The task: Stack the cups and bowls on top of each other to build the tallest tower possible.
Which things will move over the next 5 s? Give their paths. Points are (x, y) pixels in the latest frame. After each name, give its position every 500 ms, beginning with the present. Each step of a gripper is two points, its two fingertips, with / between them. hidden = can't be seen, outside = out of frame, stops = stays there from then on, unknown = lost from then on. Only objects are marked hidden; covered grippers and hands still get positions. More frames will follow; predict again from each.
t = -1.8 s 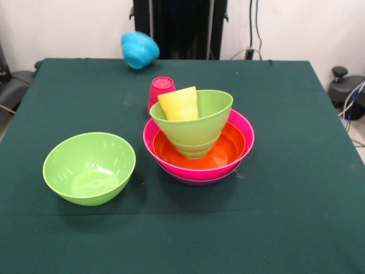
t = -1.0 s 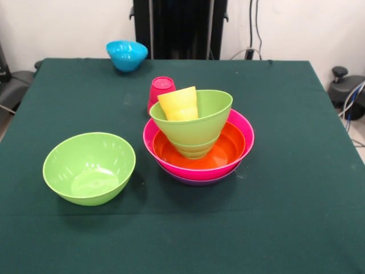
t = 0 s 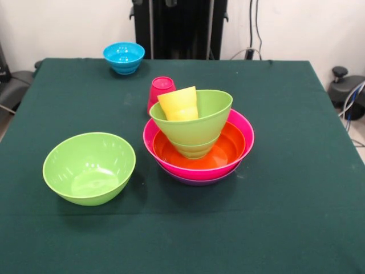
robot gripper: (139, 5)/(171, 6) (127, 15)/(158, 17) (127, 33)/(157, 35) (150, 50)/(176, 50) (141, 56)/(168, 57) (135, 55)/(160, 56) (131, 39)/(154, 40) (129, 21)/(151, 22) (141, 20)/(161, 21) (148, 28)/(168, 29) (142, 34)/(161, 34)

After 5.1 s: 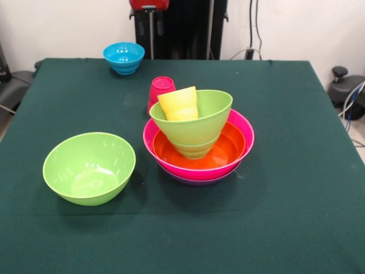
robot gripper: (141, 35)/(160, 35) (136, 32)/(155, 33) (131, 37)/(149, 38) (127, 40)/(145, 41) (125, 43)/(143, 45) (125, 45)/(143, 47) (127, 46)/(146, 48) (127, 44)/(146, 45) (127, 27)/(147, 29) (122, 27)/(143, 29) (125, 36)/(146, 37)

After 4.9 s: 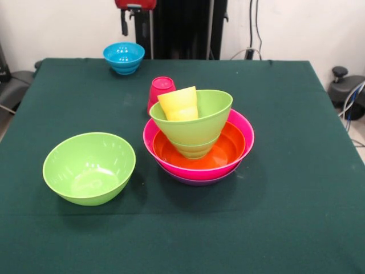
robot gripper: (125, 35)/(146, 37) (129, 39)/(149, 40) (130, 48)/(150, 49) (128, 54)/(148, 55) (124, 62)/(144, 62) (126, 65)/(148, 67) (126, 67)/(149, 68) (127, 67)/(149, 69) (125, 68)/(148, 69) (122, 68)/(145, 69) (119, 68)/(141, 70)

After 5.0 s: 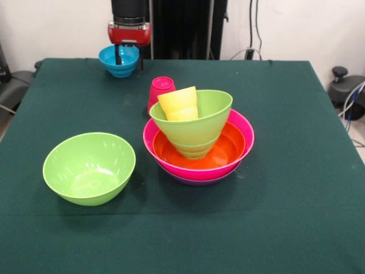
small blue bowl: (119, 60) (119, 61) (118, 62) (103, 65) (102, 66) (106, 64) (105, 37) (107, 13) (112, 29) (134, 36) (153, 40)
robot gripper: (119, 68)/(141, 70) (119, 69)/(143, 70) (116, 69)/(139, 70) (123, 70)/(129, 70) (121, 70)/(128, 70) (118, 64)/(125, 65) (111, 31)/(118, 33) (113, 0)/(121, 1) (122, 18)/(131, 19) (147, 27)/(157, 28) (170, 32)/(180, 33)

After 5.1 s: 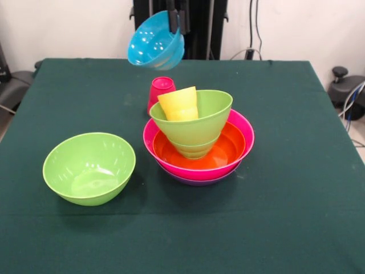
small blue bowl: (156, 41) (173, 59) (173, 73) (167, 73) (169, 84) (180, 100) (179, 101) (177, 102) (172, 102) stops
yellow cup: (180, 106) (180, 106) (180, 106) (180, 106) (183, 106) (188, 105) stops
robot gripper: (174, 33)/(185, 34) (192, 50)/(203, 51) (192, 65)/(203, 66) (185, 66)/(197, 67) (177, 67)/(198, 68) (175, 49)/(210, 51) (177, 12)/(215, 13) (166, 6)/(203, 8) (140, 46)/(174, 48) (137, 77)/(169, 79) (135, 70)/(165, 72)

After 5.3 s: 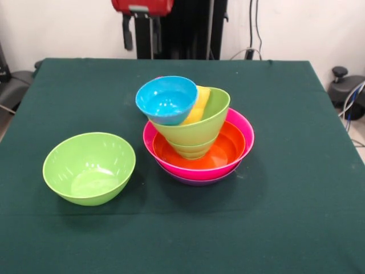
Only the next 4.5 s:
robot gripper: (129, 50)/(157, 54) (127, 23)/(155, 26) (130, 31)/(158, 33) (106, 43)/(134, 46) (86, 62)/(117, 66) (82, 98)/(117, 102) (99, 150)/(134, 154) (122, 175)/(155, 180) (133, 182)/(165, 186) (121, 177)/(153, 182)

